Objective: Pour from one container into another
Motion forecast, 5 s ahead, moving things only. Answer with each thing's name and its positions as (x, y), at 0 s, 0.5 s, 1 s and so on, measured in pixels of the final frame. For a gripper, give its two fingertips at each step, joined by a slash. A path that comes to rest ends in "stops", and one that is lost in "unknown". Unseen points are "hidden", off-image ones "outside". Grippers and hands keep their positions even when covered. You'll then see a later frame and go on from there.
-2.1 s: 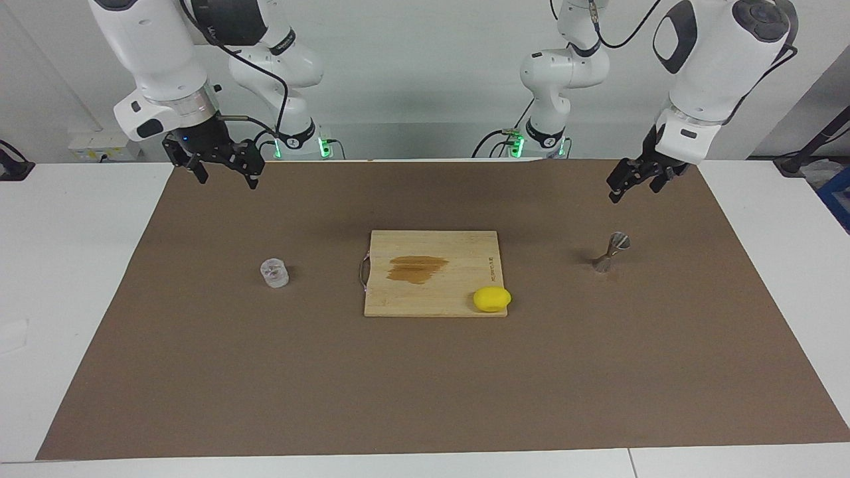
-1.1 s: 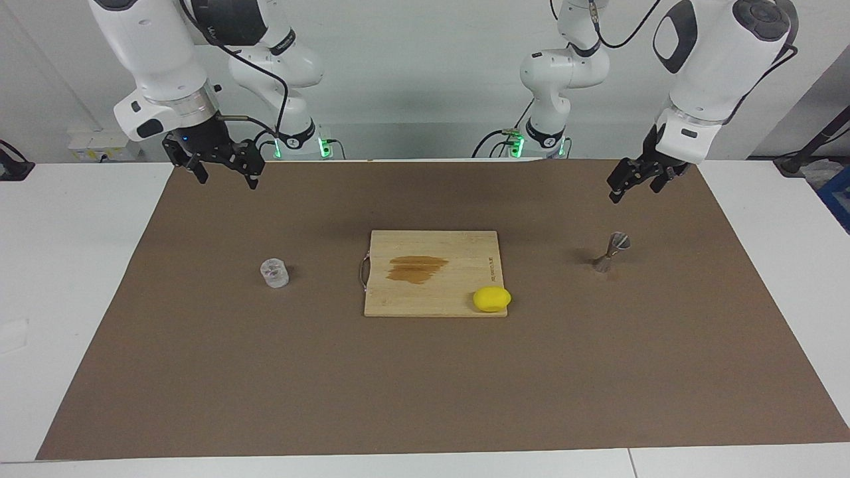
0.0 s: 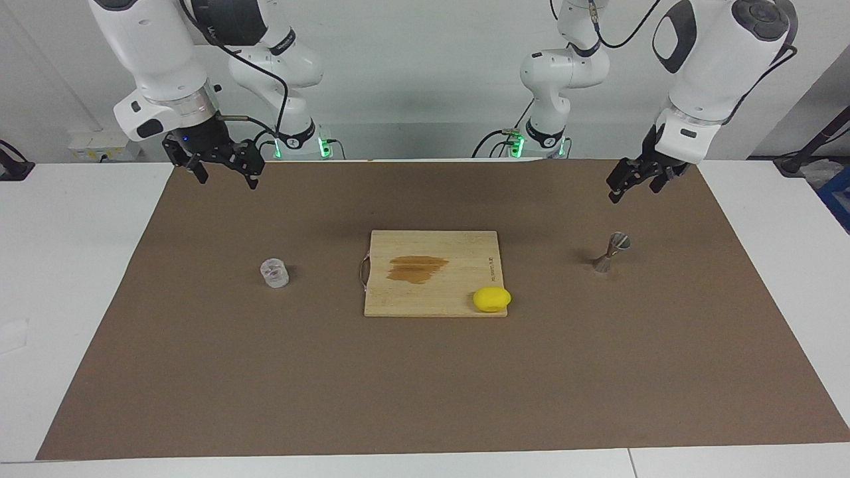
robot's left gripper: (617, 199)/(654, 189) (615, 200)/(653, 190) (618, 221)/(653, 211) (622, 239)/(654, 228) (624, 260)/(653, 249) (625, 261)/(654, 250) (611, 258)/(641, 247) (590, 249)/(622, 240) (609, 245)/(641, 248) (621, 247)/(654, 262) (619, 248)/(644, 273)

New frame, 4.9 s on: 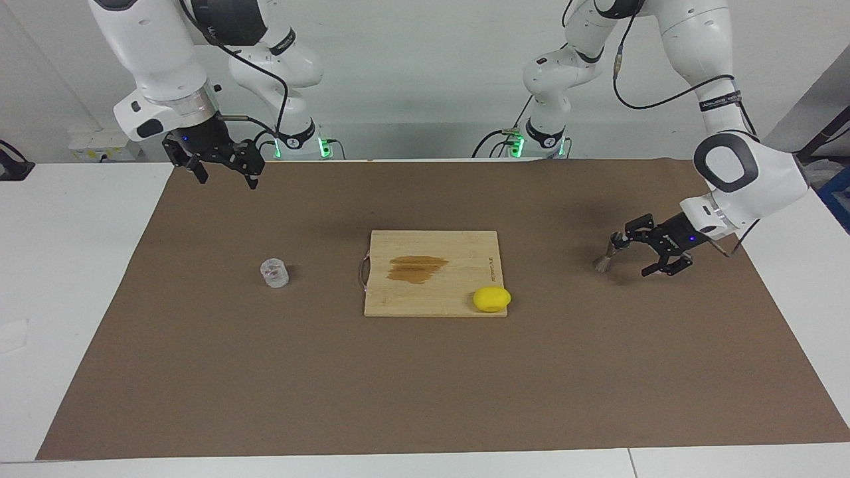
robot's left gripper: (619, 248)/(644, 273) (616, 249)/(639, 275) (611, 227)/(626, 257) (619, 223)/(633, 256) (610, 219)/(622, 254) (610, 223)/(623, 257) (609, 225)/(624, 257) (606, 224)/(623, 252) (613, 229)/(631, 256) stops

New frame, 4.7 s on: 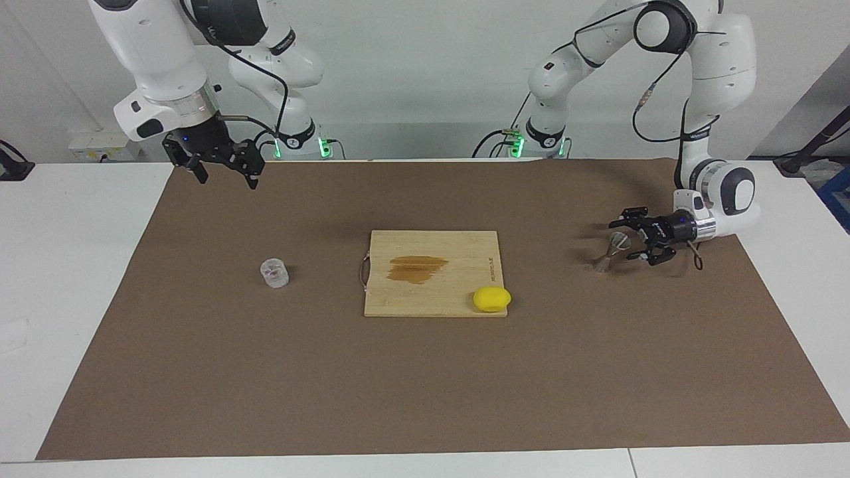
metal jigger: (611, 252) (611, 252) (611, 252) (611, 252) (608, 251) (603, 251) (574, 253) (542, 256) (505, 260) (466, 266) (442, 266)
robot's left gripper: (612, 227)/(630, 256) (610, 224)/(626, 254) (607, 225)/(622, 253) (608, 226)/(621, 251) (609, 231)/(617, 248) (608, 231)/(615, 249) (577, 235)/(582, 253) (549, 237)/(552, 256) (508, 244)/(510, 264) (469, 251)/(472, 272) (441, 252)/(445, 272)

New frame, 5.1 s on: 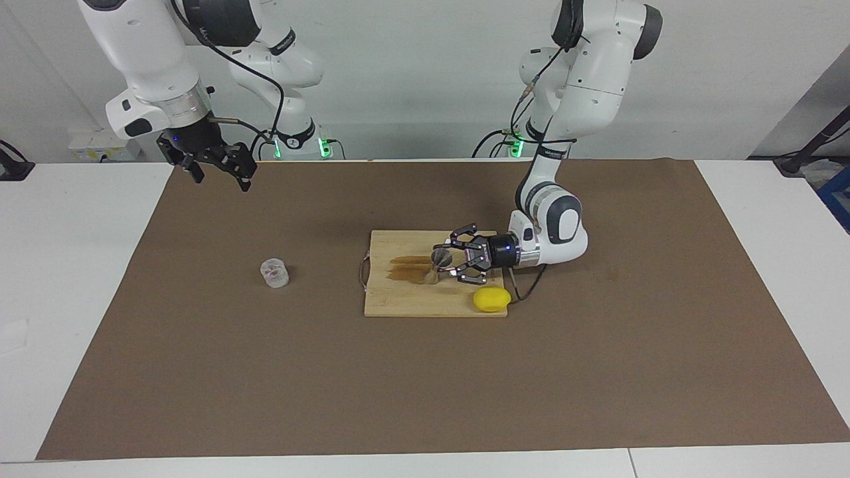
metal jigger: (438, 266) (426, 262) (413, 259) stops
small clear glass: (274, 272) (274, 272) (274, 272) (274, 272) (274, 272) (274, 272) (274, 272) (277, 272) (308, 264) (352, 253) (382, 244)
robot's left gripper: (437, 251)/(440, 271) (417, 248)/(421, 268) (408, 245)/(411, 265) (406, 245)/(410, 264) (411, 238)/(419, 273) (428, 240)/(437, 275) (477, 235)/(485, 267) (543, 228)/(548, 258) (598, 220)/(599, 248) (651, 198)/(649, 225) (676, 182)/(670, 208)
robot's right gripper: (202, 179)/(246, 187) (217, 183)/(243, 202) (231, 203)/(233, 232) (239, 235)/(231, 269) (253, 253)/(248, 284) (266, 264)/(261, 295) (277, 265)/(275, 294) (282, 270)/(281, 286) (310, 260)/(309, 278) (364, 252)/(363, 271) (381, 245)/(384, 262)

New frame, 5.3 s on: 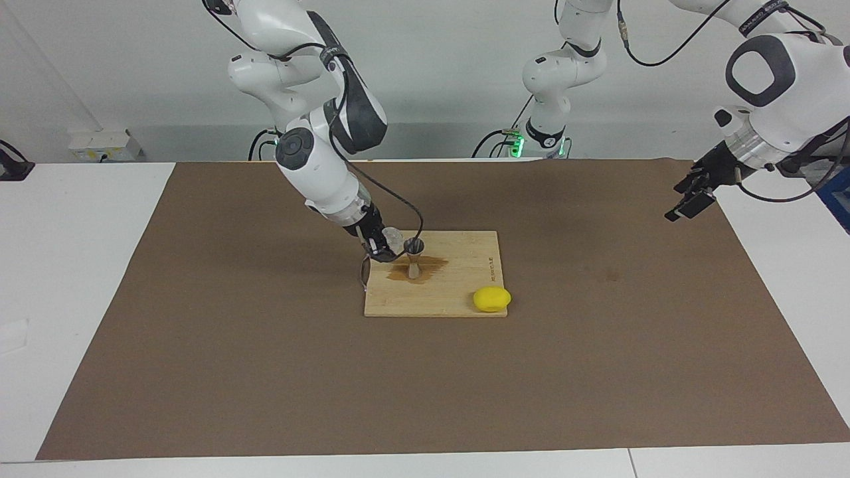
small clear glass: (390, 240) (393, 240) (394, 242) (393, 243) (393, 244) (393, 244) (394, 244) (392, 245) (378, 251) (349, 261) (296, 275)
robot's left gripper: (679, 191)/(671, 216) (661, 202)/(661, 231) (650, 199)/(662, 232) (647, 202)/(681, 231) (646, 213)/(690, 223) (651, 215)/(695, 220) (651, 217)/(694, 218) (644, 218)/(687, 219) (650, 213)/(692, 213) stops
robot's right gripper: (388, 241)/(392, 258) (386, 242)/(391, 258) (391, 240)/(398, 255) (390, 241)/(399, 255) (387, 242)/(398, 256) (389, 243)/(400, 256) (390, 243)/(401, 256) (391, 243)/(401, 257) (382, 249)/(388, 265) (352, 261)/(352, 280) (302, 271)/(299, 289)

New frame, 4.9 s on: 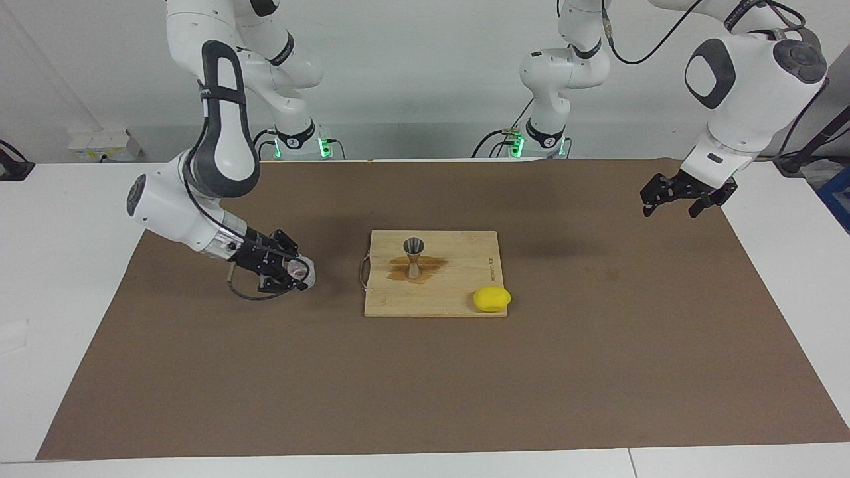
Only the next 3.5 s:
small clear glass: (301, 272) (279, 282) (270, 284) stops
robot's right gripper: (309, 268)/(306, 287) (286, 279)/(284, 296) (278, 281)/(276, 297) (261, 271)/(256, 301) (246, 251)/(251, 277) (268, 235)/(298, 250) (231, 210)/(273, 217) (217, 190)/(261, 198)

